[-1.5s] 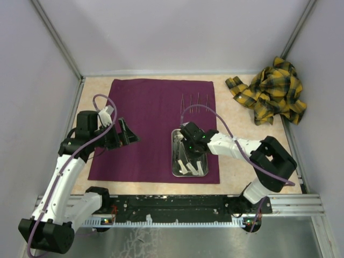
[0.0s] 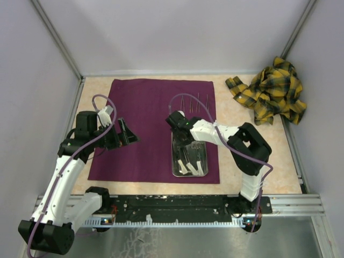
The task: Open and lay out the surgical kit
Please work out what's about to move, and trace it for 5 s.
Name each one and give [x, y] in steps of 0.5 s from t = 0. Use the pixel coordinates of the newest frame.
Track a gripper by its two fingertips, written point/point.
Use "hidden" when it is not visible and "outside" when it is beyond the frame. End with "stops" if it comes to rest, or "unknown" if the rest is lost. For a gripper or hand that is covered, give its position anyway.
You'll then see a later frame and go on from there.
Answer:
metal tweezers: [185, 153] [185, 153] [185, 153] [186, 153] [183, 138] [178, 108] [173, 106] stops
robot's right gripper: [180, 146]/[183, 145] [181, 145]/[183, 144] [180, 145]/[182, 144] [180, 144]/[180, 144] [179, 126]/[179, 126] [177, 95]/[177, 95] [174, 95]/[174, 95] [176, 95]/[176, 95] [176, 93]/[176, 93] [175, 95]/[175, 95] [174, 96]/[176, 96]

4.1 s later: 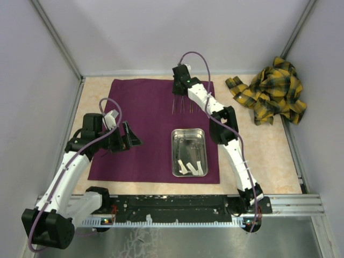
robot's left gripper: [130, 148]/[142, 143] [130, 148]/[142, 143] [129, 148]/[142, 143] [125, 141]/[139, 136] [118, 131]/[133, 126] [117, 134]/[131, 130] [123, 144]/[136, 140] [137, 149]/[149, 146] [142, 152]/[156, 151] [138, 145]/[153, 144] [135, 144]/[151, 142]
robot's right gripper: [175, 93]/[175, 93] [175, 96]/[176, 96] [174, 96]/[177, 96] [173, 82]/[178, 82] [188, 107]/[201, 106] [199, 134]/[213, 134] [197, 143]/[211, 143] [194, 147]/[203, 146] [192, 149]/[196, 148] [194, 144]/[198, 143] [195, 147]/[198, 146]

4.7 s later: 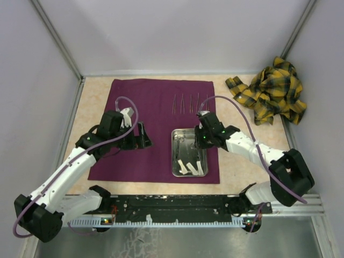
steel surgical scissors: [197, 153] [197, 153] [197, 153] [197, 153] [197, 153] [197, 153] [198, 153] [202, 154] [203, 155] stops
purple cloth: [158, 131] [158, 131] [158, 131] [158, 131] [158, 131] [158, 131] [159, 132] [162, 135] [163, 135] stops
steel instrument tray: [189, 153] [189, 153] [189, 153] [189, 153] [189, 153] [189, 153] [191, 153] [195, 155] [196, 155] stops
robot's right gripper: [195, 146]/[198, 145] [195, 145]/[199, 145] [209, 150]/[217, 151] [216, 170]/[222, 171] [217, 171]/[221, 172] [216, 171]/[216, 171] [220, 171]/[220, 171] [225, 172]/[225, 172] [226, 171]/[226, 171] [228, 171]/[228, 171] [229, 172]/[229, 172]

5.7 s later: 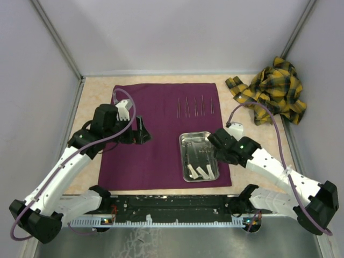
robot's left gripper: [136, 136]/[152, 137] [132, 129]/[149, 127] [133, 120]/[150, 116] [140, 116]/[157, 112] [143, 122]/[159, 119] [144, 133]/[158, 134] [147, 141]/[160, 142] [145, 143]/[159, 142] stops
robot's right gripper: [216, 155]/[228, 157] [201, 145]/[216, 145] [194, 144]/[208, 143] [194, 147]/[207, 145] [197, 149]/[205, 148] [197, 145]/[199, 145] [198, 145]/[202, 144] [200, 147]/[203, 146] stops

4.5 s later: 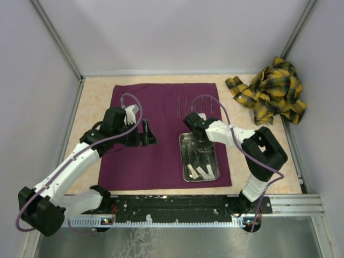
steel surgical scissors: [206, 156] [207, 156] [208, 156] [209, 156] [206, 154] [206, 149] [201, 147] [195, 146] [189, 149] [182, 151] [176, 153]
robot's left gripper: [143, 143]/[158, 142] [143, 143]/[158, 142] [143, 143]/[158, 141] [143, 142]/[157, 140] [142, 141]/[157, 140] [141, 141]/[156, 139] [137, 136]/[152, 135] [132, 133]/[148, 132] [128, 133]/[145, 131] [126, 133]/[143, 130] [124, 131]/[141, 129]
robot's right gripper: [202, 148]/[204, 148] [203, 147]/[203, 147] [202, 145]/[202, 145] [202, 145]/[202, 145] [201, 145]/[201, 145] [200, 136]/[200, 136] [197, 133]/[197, 133] [191, 131]/[191, 131] [185, 136]/[185, 136] [181, 138]/[181, 138] [174, 137]/[174, 137]

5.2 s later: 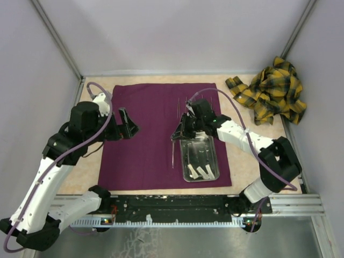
steel surgical scissors: [173, 153] [162, 153] [159, 156] stops
robot's left gripper: [122, 129]/[139, 128] [119, 129]/[136, 128] [117, 131]/[135, 131] [116, 131]/[134, 131] [115, 131]/[133, 132] [113, 129]/[132, 129] [115, 130]/[133, 130] [118, 139]/[136, 138] [122, 136]/[140, 134] [129, 130]/[146, 128] [130, 126]/[148, 126]
robot's right gripper: [172, 137]/[172, 137] [159, 139]/[159, 139] [156, 143]/[156, 143] [156, 145]/[156, 145] [154, 145]/[157, 146] [153, 140]/[158, 142] [168, 146]/[178, 146] [184, 154]/[196, 153] [192, 151]/[203, 151] [191, 147]/[198, 146] [190, 142]/[195, 141]

